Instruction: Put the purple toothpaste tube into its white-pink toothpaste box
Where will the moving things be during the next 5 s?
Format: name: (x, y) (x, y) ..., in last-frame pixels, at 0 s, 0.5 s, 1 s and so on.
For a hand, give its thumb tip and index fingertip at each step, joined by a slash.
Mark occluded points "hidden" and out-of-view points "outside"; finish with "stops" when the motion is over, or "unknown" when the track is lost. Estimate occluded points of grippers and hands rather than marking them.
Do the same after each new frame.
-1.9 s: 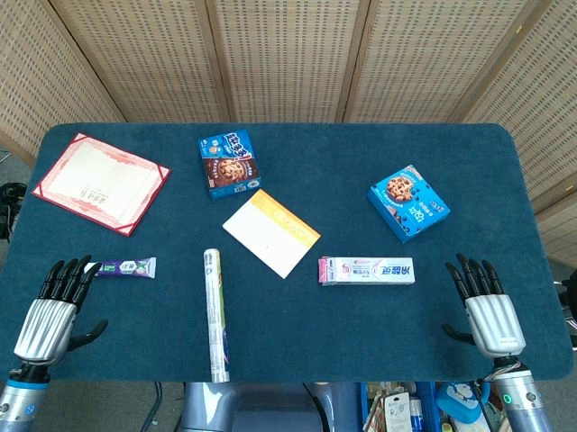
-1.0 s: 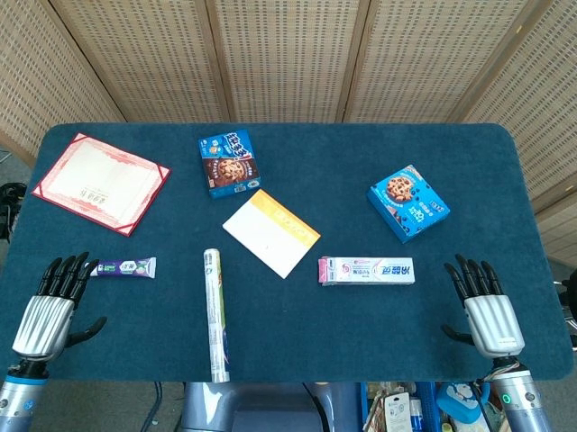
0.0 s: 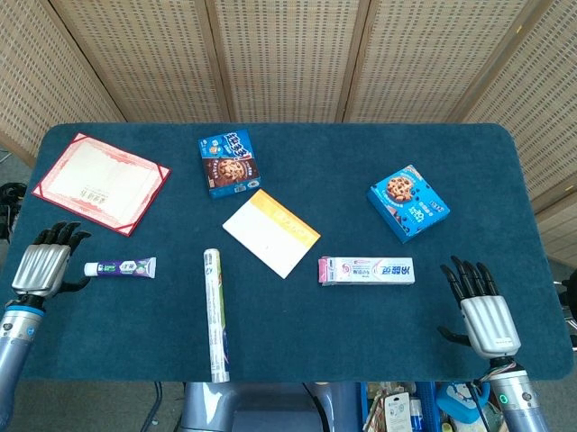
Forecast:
purple toothpaste tube: (120, 268) (120, 268) (120, 268) (120, 268) (120, 268) (123, 267) (123, 259) (124, 250) (127, 244) stops
left robot hand: (88, 278)/(90, 235) (87, 279)/(89, 242) (102, 281)/(104, 249) (108, 280)/(110, 251) (107, 281)/(107, 255) (111, 278)/(108, 261) (113, 271)/(108, 254) (114, 262)/(108, 246) (117, 256)/(110, 240) stops
right robot hand: (439, 328)/(442, 266) (439, 328)/(442, 266) (440, 328)/(443, 266) (441, 327)/(444, 266) (441, 327)/(444, 266) (441, 327)/(444, 266) (439, 327)/(443, 266) (437, 327)/(440, 266) (421, 319)/(417, 256) (394, 311)/(385, 250) (374, 307)/(363, 248)

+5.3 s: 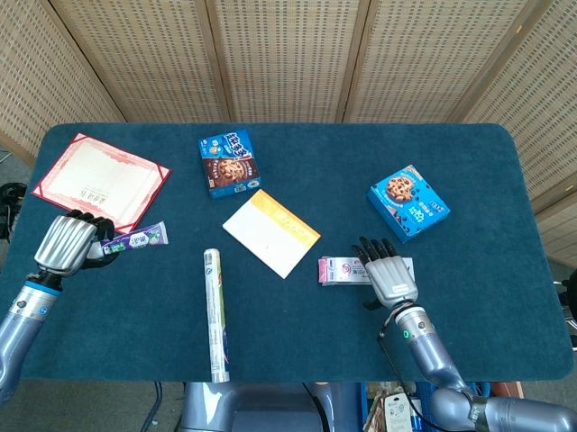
purple toothpaste tube: (127, 242) (128, 243) (128, 243) (129, 244) (130, 245) (137, 246) (163, 252) (194, 260) (200, 257) (212, 257) (223, 258)
white-pink toothpaste box: (366, 271) (366, 271) (366, 271) (369, 277) (371, 282) (358, 275) (340, 272) (321, 270) (321, 268) (316, 269) (316, 271)
left robot hand: (118, 253)/(111, 239) (119, 255)/(112, 239) (120, 254)/(111, 239) (121, 255)/(113, 241) (121, 255)/(113, 241) (129, 257)/(121, 242) (154, 263)/(147, 246) (183, 270)/(177, 252) (189, 267)/(183, 250) (202, 268)/(196, 251) (212, 268)/(206, 251)
right robot hand: (365, 304)/(353, 247) (373, 298)/(366, 243) (369, 299)/(364, 248) (364, 295)/(363, 259) (364, 297)/(366, 265) (350, 291)/(355, 258) (332, 287)/(339, 254) (314, 284)/(323, 251) (313, 282)/(323, 249) (308, 283)/(318, 250) (308, 284)/(318, 251)

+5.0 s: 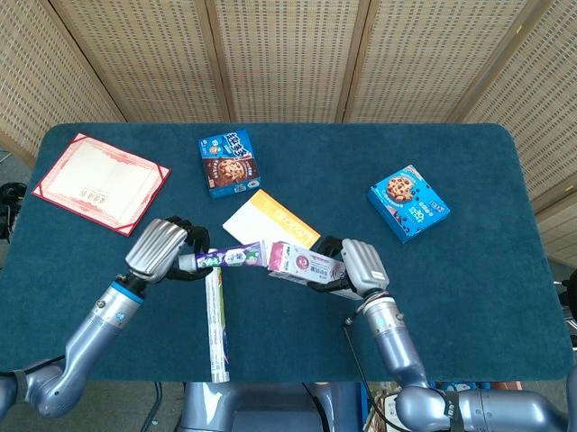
purple toothpaste tube: (223, 258) (220, 256) (223, 257) (231, 260) (236, 261) (235, 260) (237, 262) (243, 265) (250, 269) (257, 271) (270, 272)
white-pink toothpaste box: (316, 271) (317, 271) (316, 272) (313, 274) (312, 274) (312, 274) (310, 275) (308, 276) (305, 278) stops
left robot hand: (212, 268)/(206, 251) (210, 267)/(204, 250) (213, 267)/(207, 250) (223, 271)/(216, 254) (228, 272)/(222, 254) (227, 272)/(220, 253) (228, 273)/(222, 255) (234, 276)/(228, 258) (242, 280)/(236, 262) (252, 280)/(246, 261) (261, 280)/(257, 255)
right robot hand: (308, 284)/(318, 251) (308, 284)/(319, 251) (307, 285)/(318, 252) (304, 287)/(314, 255) (302, 288)/(312, 255) (303, 287)/(313, 255) (301, 289)/(311, 256) (299, 291)/(309, 257) (297, 293)/(306, 259) stops

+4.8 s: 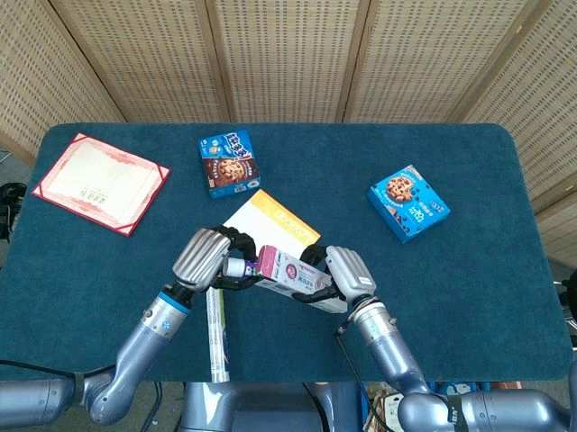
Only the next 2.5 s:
purple toothpaste tube: (264, 270) (279, 275) hidden hidden hidden hidden
white-pink toothpaste box: (302, 279) (306, 279) (318, 275) (359, 280) (400, 300) (406, 311)
left robot hand: (259, 278)/(253, 259) (263, 283)/(263, 249) (237, 274)/(246, 247) (179, 279)/(187, 251) (152, 295)/(160, 268) (134, 301)/(139, 267)
right robot hand: (293, 295)/(303, 260) (294, 295)/(304, 260) (309, 289)/(319, 256) (351, 293)/(359, 260) (397, 318)/(398, 283) (402, 328)/(398, 283)

